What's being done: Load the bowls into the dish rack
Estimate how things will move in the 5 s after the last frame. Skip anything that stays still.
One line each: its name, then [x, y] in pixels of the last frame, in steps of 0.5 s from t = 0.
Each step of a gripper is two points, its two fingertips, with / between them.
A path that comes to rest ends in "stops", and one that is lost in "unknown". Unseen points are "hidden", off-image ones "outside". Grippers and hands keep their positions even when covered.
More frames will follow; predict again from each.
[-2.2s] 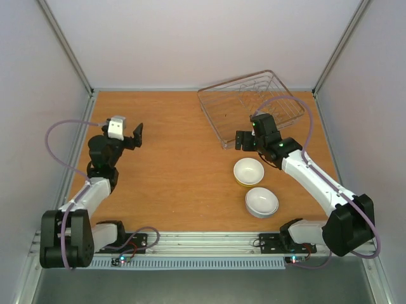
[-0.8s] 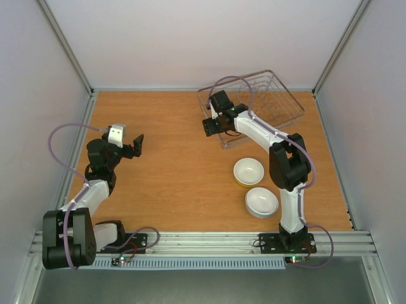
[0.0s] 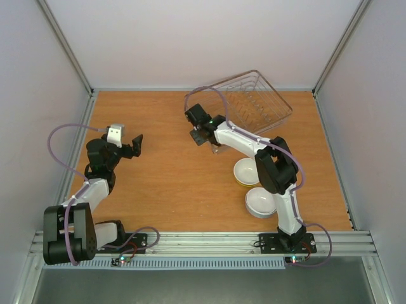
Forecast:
wire dish rack: [239, 111] [222, 123] [207, 137] [198, 146] [197, 146] [197, 146] [197, 146] [198, 146] [199, 147] stops
robot's left gripper: [120, 129]/[142, 135] [118, 129]/[140, 134] [117, 129]/[139, 134] [117, 129]/[140, 135] [121, 131]/[141, 136] [129, 128]/[145, 133] [133, 132]/[148, 136] [142, 137]/[155, 143] [149, 146]/[160, 154] [129, 135]/[149, 144] [123, 131]/[146, 141]
robot's right gripper: [195, 129]/[196, 127] [183, 151]/[183, 151] [176, 176]/[176, 175] [175, 194]/[177, 183] [177, 190]/[186, 165] [230, 114]/[244, 109] [242, 124]/[242, 124] [240, 120]/[240, 120] [236, 115]/[236, 115] [241, 122]/[265, 116] [255, 157]/[266, 155]

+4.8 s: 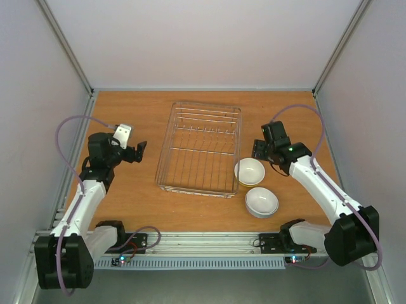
orange bowl with white inside: [250, 172] [251, 171] [254, 168] [240, 153] [209, 158] [189, 158] [179, 157] [175, 159] stops
robot's left gripper: [124, 132]/[146, 141] [125, 135]/[147, 146] [127, 137]/[148, 148] [138, 131]/[156, 143] [157, 121]/[171, 131] [168, 139]/[178, 149] [175, 148]/[181, 154] [178, 151]/[179, 152] [178, 153]/[178, 154] stops
robot's right gripper: [250, 144]/[267, 141] [257, 167]/[264, 166] [261, 163]/[262, 163] [254, 141]/[255, 141] [215, 149]/[216, 148] [194, 147]/[195, 147] [183, 145]/[184, 144] [183, 154]/[196, 142] [185, 164]/[198, 148] [178, 172]/[183, 155] [178, 168]/[181, 159]

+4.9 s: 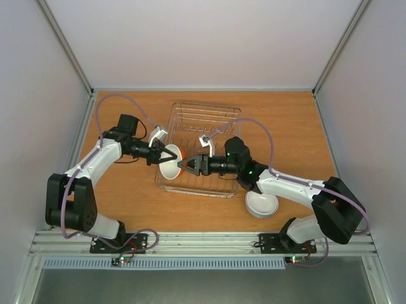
orange bowl with white inside: [172, 161] [176, 158] [213, 128] [222, 130] [224, 134] hidden [222, 137] stops
lime green bowl: hidden [250, 172] [250, 172] [250, 172] [250, 172] [250, 172] [250, 172] [250, 172] [250, 172] [254, 166] [259, 159]
robot's left gripper: [177, 155]/[178, 156] [175, 149]/[179, 158] [164, 137]/[173, 148] [164, 137]/[173, 146] [164, 138]/[173, 147] stops
robot's right gripper: [178, 168]/[181, 159] [178, 163]/[184, 152] [197, 135]/[211, 126] [209, 134]/[222, 125] [212, 132]/[225, 123] [208, 136]/[220, 127] [210, 137]/[230, 123] [235, 155]/[254, 147] [247, 161]/[265, 158] [254, 167]/[260, 167] [264, 165]/[265, 164]

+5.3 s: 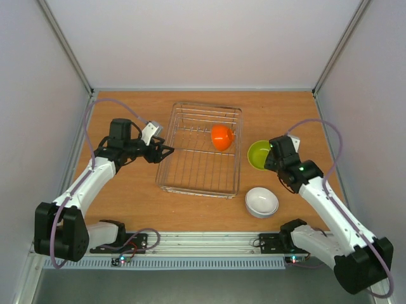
lime green bowl: [262, 155] [233, 151] [197, 152] [178, 154] [173, 155] [173, 155] [173, 156] [179, 151] [190, 143] [199, 137] hidden
robot's left gripper: [166, 139]/[174, 149] [165, 139]/[174, 149] [165, 140]/[175, 151] [167, 142]/[174, 150] [170, 146]/[170, 147] [171, 146]/[171, 147] [172, 147]/[172, 147] [170, 146]/[170, 146] [164, 136]/[173, 145] stops
robot's right gripper: [272, 151]/[273, 151] [245, 140]/[246, 139] [204, 139]/[205, 138] [183, 143]/[183, 142] [176, 145]/[182, 139] [184, 157]/[196, 142] [179, 158]/[181, 149] [180, 157]/[181, 152] [177, 137]/[185, 129] [184, 134]/[196, 125] [183, 127]/[194, 117]

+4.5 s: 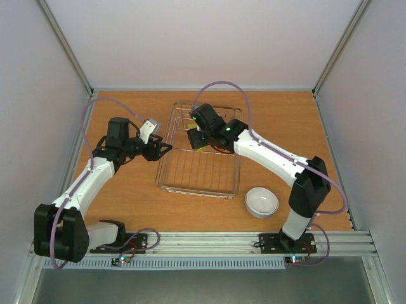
robot's right gripper: [184, 134]/[196, 124] [182, 127]/[194, 117] [178, 129]/[189, 120] [177, 129]/[187, 120] [176, 130]/[187, 120] [179, 129]/[190, 121] [181, 129]/[193, 121] [176, 138]/[193, 124] [189, 130]/[212, 117] [249, 166]/[267, 162] [258, 189]/[270, 188]

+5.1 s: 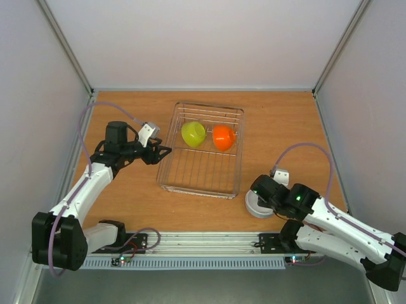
pale grey bowl: [262, 201] [262, 201] [262, 199] [262, 197] [263, 195] [256, 186] [223, 163] [201, 162] [180, 162] [175, 160] [173, 160]
robot's left gripper: [163, 139]/[171, 148] [163, 139]/[171, 148] [163, 139]/[171, 148] [163, 139]/[171, 148] [163, 139]/[171, 148] [163, 139]/[171, 148] [162, 135]/[171, 145] [165, 139]/[173, 149] [167, 145]/[174, 154] [173, 151]/[173, 151] [172, 151]/[172, 151]
robot's right gripper: [255, 191]/[265, 190] [243, 191]/[250, 190] [236, 192]/[241, 190] [240, 191]/[241, 191] [241, 189]/[242, 189] [237, 181]/[237, 180] [198, 166]/[199, 165] [164, 167]/[165, 167] [157, 170]/[157, 169] [153, 169]/[153, 169] [156, 175]/[161, 160]

